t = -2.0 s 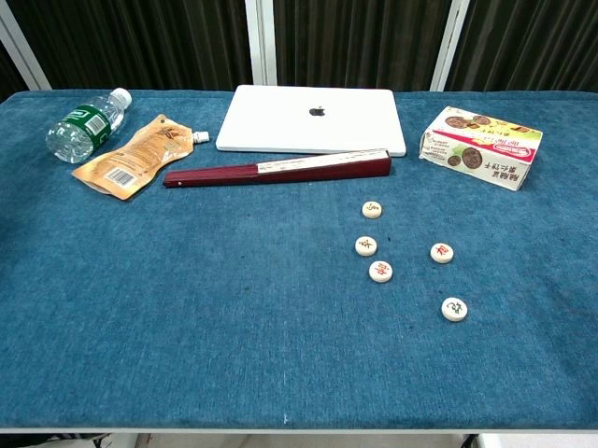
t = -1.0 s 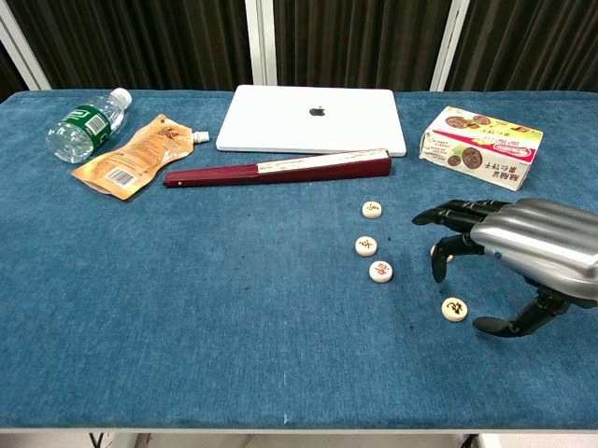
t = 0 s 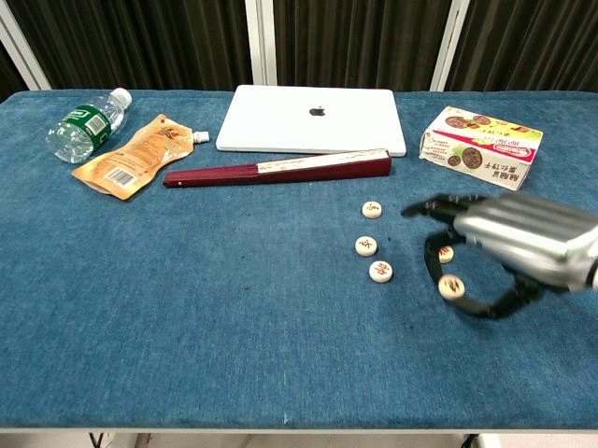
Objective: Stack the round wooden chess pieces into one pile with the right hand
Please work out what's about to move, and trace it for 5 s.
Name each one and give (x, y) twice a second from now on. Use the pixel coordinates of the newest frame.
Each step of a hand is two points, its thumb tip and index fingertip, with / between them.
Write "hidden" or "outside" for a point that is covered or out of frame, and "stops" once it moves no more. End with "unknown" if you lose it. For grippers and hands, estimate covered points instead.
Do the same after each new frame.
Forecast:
round wooden chess piece with black character: (451, 287) (396, 238) (370, 236) (365, 238) stops
round wooden chess piece with red character: (380, 272) (380, 272) (380, 272) (380, 272) (380, 272) (380, 272) (380, 272) (379, 270) (376, 266) (375, 222) (365, 230)
silver robot hand with black fingers: (456, 301)/(441, 286) (400, 252)/(385, 232) (372, 248)/(360, 231) (368, 250)/(355, 234) (368, 251)/(352, 233) (384, 262)/(358, 234) (404, 283)/(367, 249) (395, 283)/(362, 257) (384, 277)/(363, 261) (382, 234)/(362, 216) (371, 241)/(354, 223)

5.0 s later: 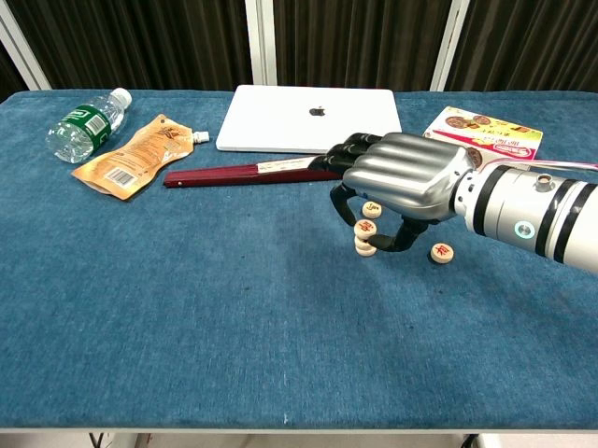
round wooden chess piece with red character: (441, 253) (441, 253) (441, 253) (441, 253) (441, 253) (440, 252) (433, 244) (399, 218) (367, 220) (367, 225) (366, 227)
silver robot hand with black fingers: (371, 241)/(354, 223) (374, 244)/(356, 227) (373, 243)/(354, 228) (402, 233)/(372, 204) (453, 261)/(424, 226) (452, 262)/(431, 237) (440, 257)/(424, 236) (406, 230)/(389, 209) (374, 232)/(359, 213) (374, 237)/(358, 218) (374, 236)/(357, 219)

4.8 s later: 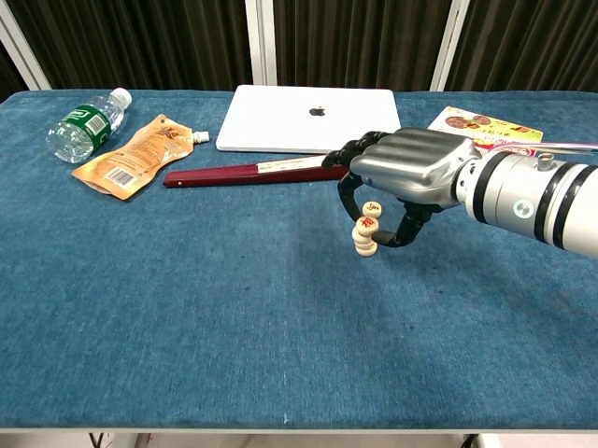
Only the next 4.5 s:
round wooden chess piece with black character: (372, 209) (372, 209) (372, 209) (372, 209) (375, 204) (381, 197) (378, 208) (370, 219) (366, 222) (365, 222)
silver robot hand with black fingers: (375, 237)/(359, 219) (374, 233)/(355, 217) (405, 210)/(381, 184) (383, 217)/(363, 194) (382, 214)/(366, 195) (387, 208)/(372, 189) (386, 219)/(369, 200) (377, 229)/(361, 211) (376, 230)/(357, 213) (397, 198)/(366, 164)

